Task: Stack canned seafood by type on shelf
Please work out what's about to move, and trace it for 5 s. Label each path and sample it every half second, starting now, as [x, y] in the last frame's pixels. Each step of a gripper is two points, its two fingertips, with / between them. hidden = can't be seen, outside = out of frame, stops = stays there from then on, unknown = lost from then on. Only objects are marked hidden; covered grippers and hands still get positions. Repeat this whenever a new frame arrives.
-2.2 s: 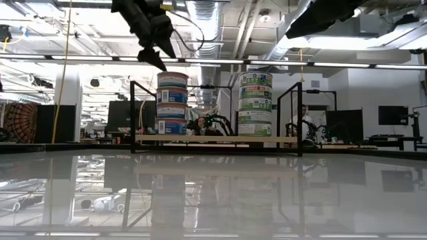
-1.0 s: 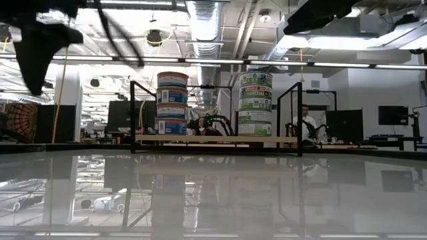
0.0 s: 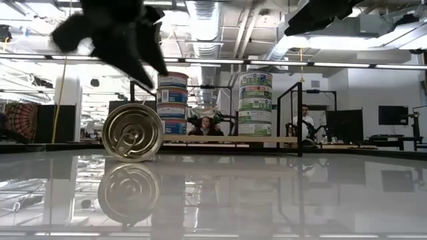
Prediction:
blue and pink seafood can with gold pull-tab lid: [133, 133] [133, 133] [128, 132] [142, 92] [159, 63] [173, 55] [178, 54] [176, 58] stops
robot's left gripper: [169, 76]/[157, 89] [161, 93]/[161, 85] [143, 122]/[136, 120] [136, 104]/[128, 98] [176, 45]/[177, 40] [182, 47]/[186, 38] [170, 55]/[174, 45] [169, 61]/[173, 51] [167, 62]/[172, 52] [171, 65]/[176, 54] [166, 71]/[173, 59]

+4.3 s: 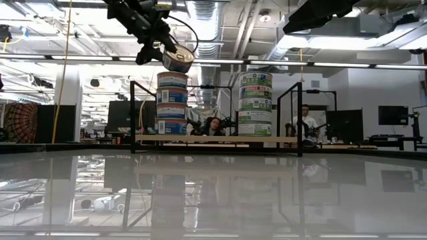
blue and pink seafood can with gold pull-tab lid: [178, 59] [177, 61] [175, 62] [174, 64] [175, 63] [175, 62] [171, 64] stops
robot's left gripper: [170, 60]/[175, 50] [170, 67]/[175, 56] [165, 72]/[172, 58] [165, 70]/[172, 54] [159, 69]/[166, 52] [159, 60]/[165, 44] [151, 53]/[156, 37] [135, 1]/outside outside outside outside

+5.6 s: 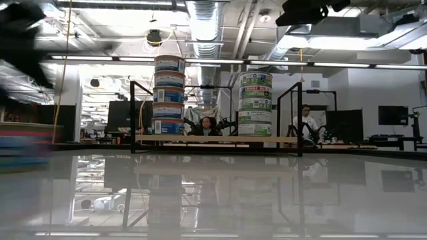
blue and pink Wild Planet can: [8, 147] [87, 147] [97, 147] [138, 147] [152, 147] [163, 147] [163, 147] [163, 147] [165, 147] [163, 147] [167, 141]
robot's left gripper: [38, 99]/[10, 117] [115, 68]/[113, 84] [77, 107]/[46, 122] [129, 110]/[120, 131] [155, 110]/[150, 123] [144, 115]/[133, 128] [150, 109]/[141, 121] [154, 105]/[143, 121] [158, 124]/[145, 139] [152, 137]/[151, 137] [145, 146]/[145, 146]

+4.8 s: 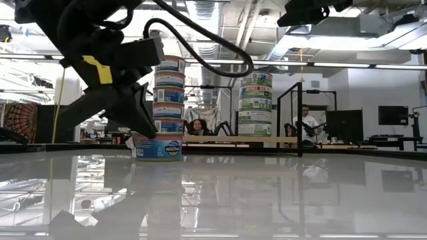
blue and pink Wild Planet can: [158, 147] [179, 133] [181, 134] [182, 134] [184, 135] [184, 135] [184, 135] [184, 135] [184, 135] [180, 136] [174, 135]
robot's left gripper: [150, 139]/[150, 139] [153, 142]/[153, 142] [161, 97]/[161, 92] [145, 82]/[149, 73] [167, 72]/[152, 86] [192, 57]/[181, 66] [188, 66]/[202, 62] [190, 92]/[213, 94] [179, 105]/[212, 101] [166, 133]/[195, 137] [164, 128]/[179, 139]
robot's right gripper: [284, 11]/[277, 24] [284, 11]/[277, 24] [285, 12]/[278, 25] [285, 15]/[278, 28] [285, 15]/[278, 28] [310, 27]/[303, 41] [308, 30]/[301, 42] [307, 28]/[301, 41] [307, 27]/[300, 39] [304, 23]/[298, 36] [305, 23]/[297, 36]

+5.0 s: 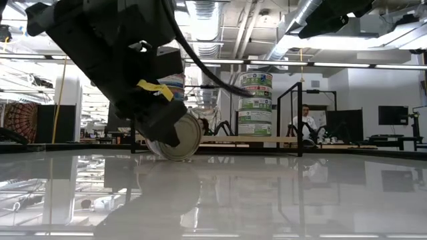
blue and pink Wild Planet can: [174, 135] [170, 98] [166, 62] [163, 33] [169, 40] [172, 43] [173, 44] [173, 45] [174, 46] [172, 47] [170, 49]
robot's left gripper: [164, 128]/[179, 139] [166, 93]/[172, 104] [164, 11]/[167, 23] [162, 27]/[162, 37] [166, 33]/[163, 43] [171, 39]/[166, 48] [172, 39]/[167, 49] [172, 43]/[167, 52] [177, 37]/[168, 52] [174, 37]/[164, 52] [174, 31]/[164, 46]
robot's right gripper: [305, 23]/[297, 36] [304, 23]/[297, 36] [304, 22]/[296, 34] [304, 22]/[296, 34] [304, 22]/[296, 34] [296, 22]/[289, 31] stops

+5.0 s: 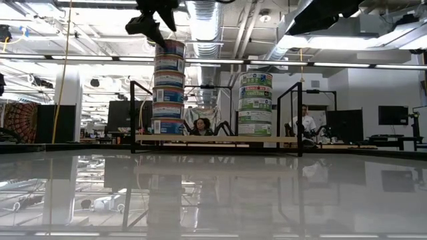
green and white tuna can: hidden hidden hidden hidden [307, 149] [284, 150] [245, 152] [226, 153] [237, 153] [242, 147] [245, 137]
robot's left gripper: [174, 31]/[164, 46] [182, 17]/[177, 24] [179, 67]/[170, 67] [177, 53]/[171, 51] [183, 25]/[178, 21] [180, 24]/[179, 25] [163, 50]/[161, 50] [155, 51]/[153, 48] stops
robot's right gripper: [294, 22]/[288, 33] [305, 32]/[299, 43] [400, 70]/[381, 82] outside [426, 158]/[397, 151] [322, 103]/[316, 107] [247, 131]/[237, 112] [243, 152]/[238, 139] [250, 152]/[249, 149] [257, 152]/[256, 151] [262, 157]/[261, 155]

